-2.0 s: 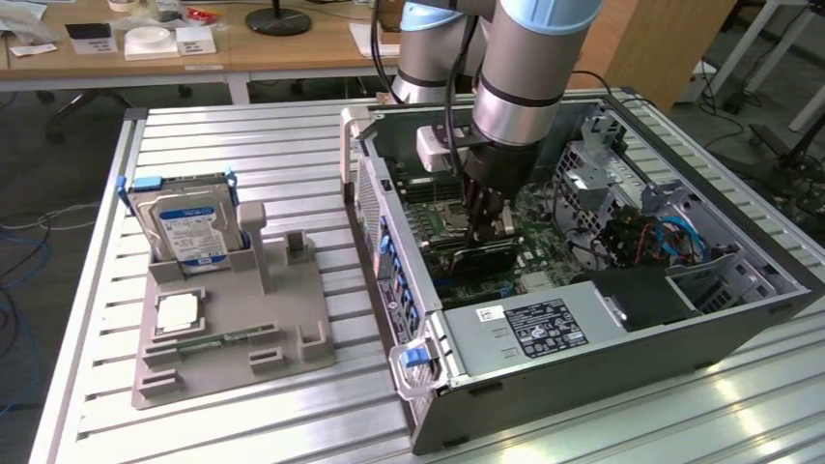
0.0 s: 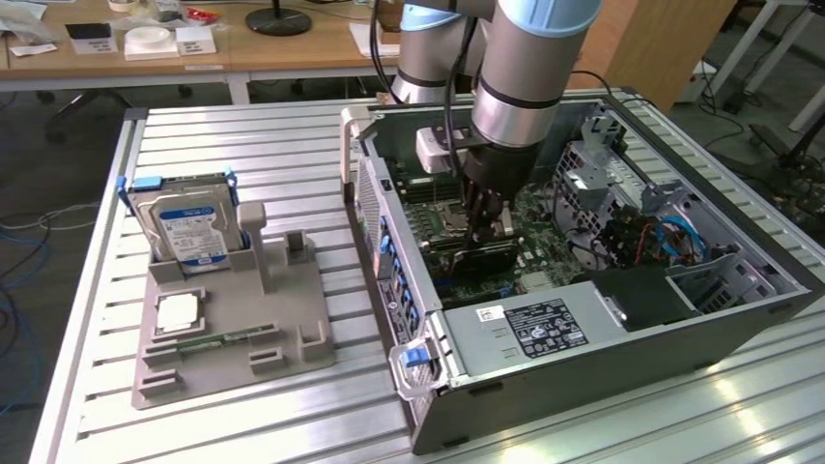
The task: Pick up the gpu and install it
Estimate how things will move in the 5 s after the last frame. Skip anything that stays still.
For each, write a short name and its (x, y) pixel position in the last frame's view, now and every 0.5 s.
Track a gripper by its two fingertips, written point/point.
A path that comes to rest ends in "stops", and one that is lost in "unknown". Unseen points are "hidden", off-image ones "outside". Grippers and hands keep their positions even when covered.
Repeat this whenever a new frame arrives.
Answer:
gripper: (471, 246)/(472, 246) (471, 246)/(471, 247) (471, 247)/(471, 247) (470, 247)/(471, 247) (470, 247)/(470, 247) (470, 247)/(470, 247) (471, 244)/(471, 245) (473, 240)/(473, 241) (474, 235)/(474, 236) (476, 230)/(476, 231) (478, 225)/(478, 225)

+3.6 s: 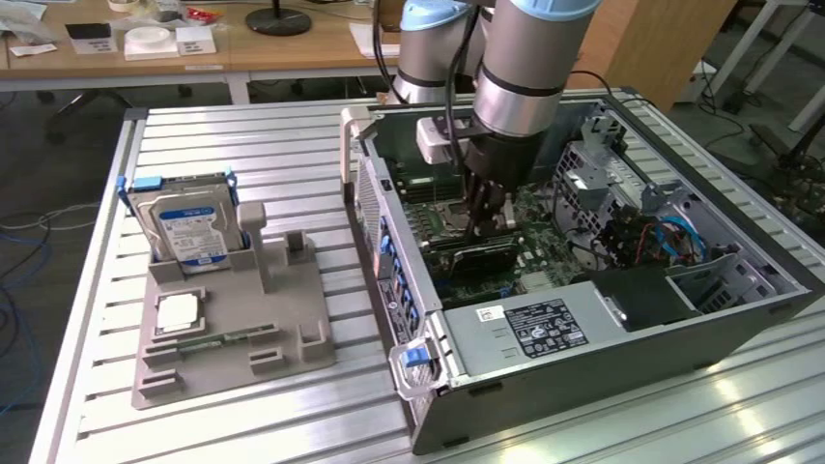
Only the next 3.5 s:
gripper: (473, 239)/(473, 240) (475, 234)/(475, 235) (477, 229)/(477, 230) (479, 224)/(479, 224) (481, 218)/(481, 218) (482, 212)/(482, 213) (483, 208)/(483, 209) (484, 204)/(484, 204)

